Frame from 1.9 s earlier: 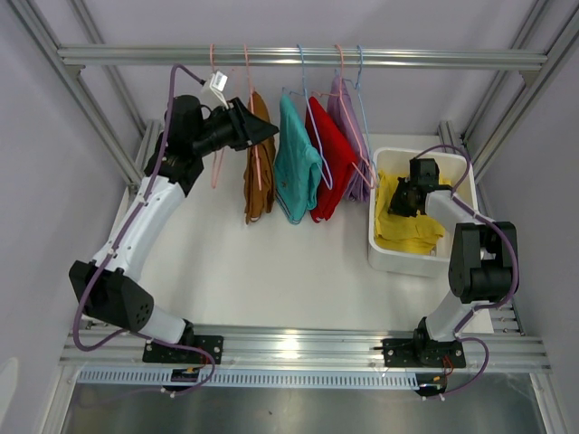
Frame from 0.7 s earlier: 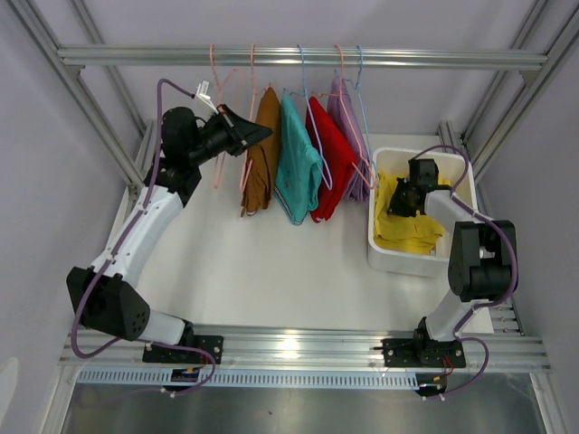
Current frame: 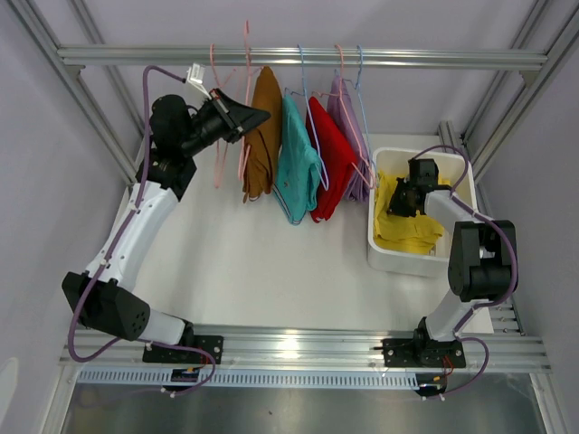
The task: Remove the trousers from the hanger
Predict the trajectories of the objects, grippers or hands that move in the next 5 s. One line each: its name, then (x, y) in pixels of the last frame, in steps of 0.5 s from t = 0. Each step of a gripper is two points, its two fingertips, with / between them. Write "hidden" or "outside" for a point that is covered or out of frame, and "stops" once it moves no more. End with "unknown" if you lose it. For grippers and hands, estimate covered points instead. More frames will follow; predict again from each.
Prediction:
brown trousers: (262, 136) (260, 146) (253, 158) (246, 170) (239, 182) (240, 182) (242, 181) stops
pink wire hanger: (249, 102) (245, 119) (237, 138) (230, 157) (222, 176) stops
robot's left gripper: (269, 113)/(269, 113) (264, 129)/(264, 129) (247, 163)/(247, 163) (238, 181)/(238, 181) (234, 185)/(234, 185) (233, 186)/(233, 186) stops
robot's right gripper: (388, 211)/(388, 211) (388, 211)/(388, 211) (394, 180)/(411, 185) (387, 172)/(407, 174) (311, 199)/(333, 189) (270, 232)/(293, 215) (241, 237)/(263, 217) (228, 215)/(252, 197) (228, 205)/(253, 188) (227, 200)/(252, 187) (236, 198)/(256, 189)

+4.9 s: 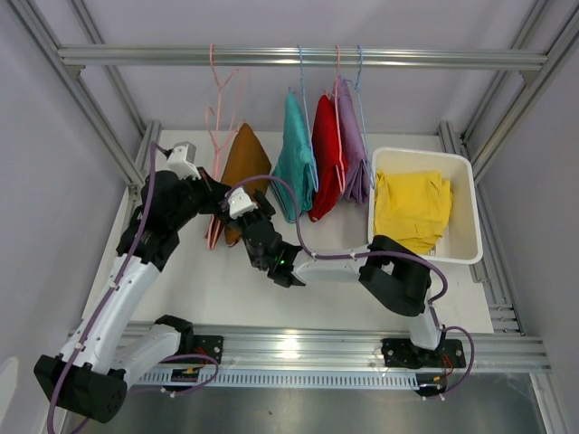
brown trousers: (245, 183) (247, 184) (253, 189) (257, 195) (267, 185) (297, 184) (397, 200) (442, 203) (451, 210) (498, 231) (486, 235)
pink wire hanger: (223, 176) (226, 176) (231, 176) (235, 175) (244, 165) (246, 165) (243, 168) (242, 168) (243, 169) (245, 170) (248, 171)
robot's left gripper: (230, 188)/(230, 188) (233, 189)/(233, 189) (234, 190)/(234, 190) (236, 191)/(236, 191) (236, 188)/(236, 188) (238, 189)/(238, 189) (237, 188)/(237, 188) (237, 188)/(237, 188) (238, 189)/(238, 189) (240, 189)/(240, 189) (243, 191)/(243, 191)
robot's right gripper: (235, 199)/(257, 189) (248, 195)/(248, 195) (258, 187)/(258, 187) (254, 183)/(255, 183) (284, 158)/(285, 157) (348, 145)/(349, 144) (448, 135)/(449, 135) (524, 143)/(525, 143) (536, 166)/(538, 166) (564, 185)/(565, 186) (559, 190)/(559, 190)

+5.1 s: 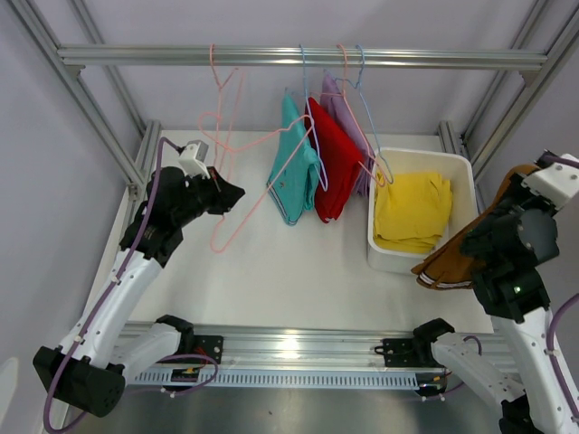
brown trousers: (484, 235) (444, 226) (436, 220) (429, 214) (428, 211) (427, 209) (426, 207) (424, 205) (421, 206) stops
robot's right gripper: (550, 185)/(551, 186) (464, 155)/(465, 155) (429, 158)/(429, 158) (404, 168)/(404, 168) (397, 166)/(398, 167) (387, 160)/(408, 166) (412, 140)/(416, 141) (420, 165)/(420, 165) (431, 198)/(431, 198) (430, 199)/(430, 199) (416, 178)/(416, 178)

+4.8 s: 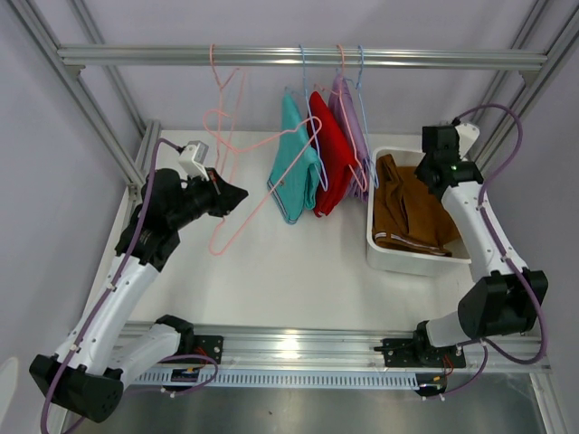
pink wire hanger: (252, 171) (252, 171) (252, 171) (252, 171) (252, 171) (252, 171) (251, 171) (251, 170) (243, 162) (228, 147) (222, 131)
robot's left gripper: (247, 192)/(247, 192) (247, 192)/(247, 192) (247, 192)/(247, 192) (247, 192)/(247, 192) (246, 192)/(246, 192) (246, 192)/(246, 192) (246, 192)/(246, 192) (246, 191)/(246, 191) (239, 186)/(239, 186) (219, 165)/(219, 165) (213, 149)/(213, 149)
robot's right gripper: (431, 174)/(431, 174) (398, 216)/(398, 216) (390, 228)/(390, 228) (389, 225)/(389, 225) (421, 186)/(421, 186) (427, 202)/(427, 202) (426, 187)/(426, 187) (405, 208)/(405, 208) (409, 199)/(409, 199) (407, 200)/(407, 200) (404, 198)/(404, 198)

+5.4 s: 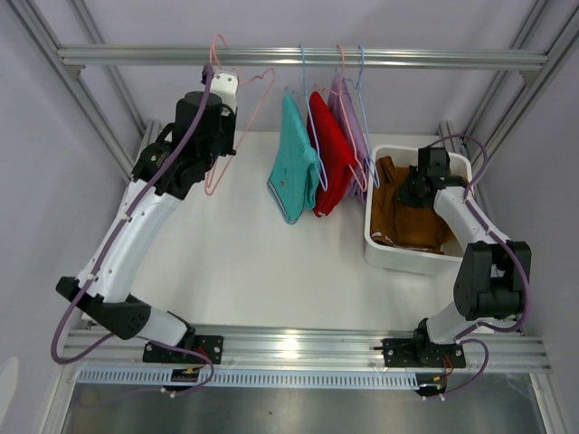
pink wire hanger: (233, 115) (235, 102) (235, 104) (231, 113) stops
robot's left gripper: (226, 131)/(226, 131) (229, 111)/(229, 111) (229, 119)/(229, 119) (226, 131)/(226, 131) (214, 136)/(226, 138) (210, 129)/(235, 134) (191, 134)/(227, 141) (183, 142)/(221, 145) (251, 140)/(280, 146) (294, 122)/(319, 123) (306, 122)/(331, 122)
robot's right gripper: (400, 200)/(400, 200) (397, 199)/(397, 199) (397, 199)/(397, 199) (394, 201)/(394, 201) (393, 201)/(393, 201) (390, 201)/(390, 201) (385, 202)/(388, 203) (378, 200)/(390, 204) (374, 201)/(387, 204) (379, 203)/(395, 207) (392, 197)/(408, 203)

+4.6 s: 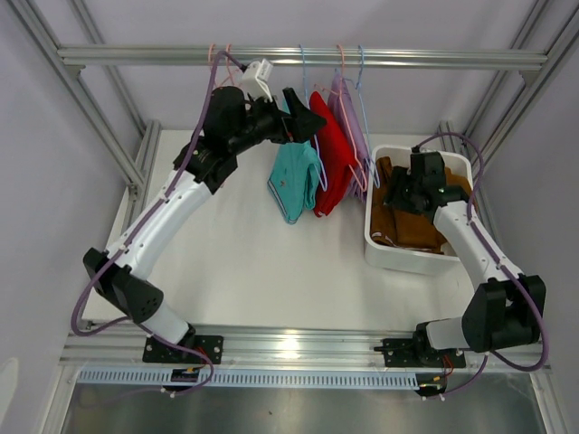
teal trousers: (294, 163) (294, 163) (294, 163) (296, 164) (299, 160) (300, 155) (298, 155) (297, 153) (297, 147) (298, 139) (288, 185)
blue wire hanger: (307, 120) (307, 120) (307, 120) (309, 121) (311, 121) (311, 119) (308, 118) (305, 117) (301, 113) (298, 108) (283, 144)
robot's left gripper: (300, 120)/(325, 121) (308, 122)/(332, 121) (318, 119)/(334, 115) (332, 119)/(338, 117) (333, 121)/(336, 120) (331, 121)/(333, 121) (326, 122)/(327, 121) (323, 121)/(324, 120) (320, 111)/(320, 110) (316, 103)/(316, 103) (301, 141)/(301, 141)

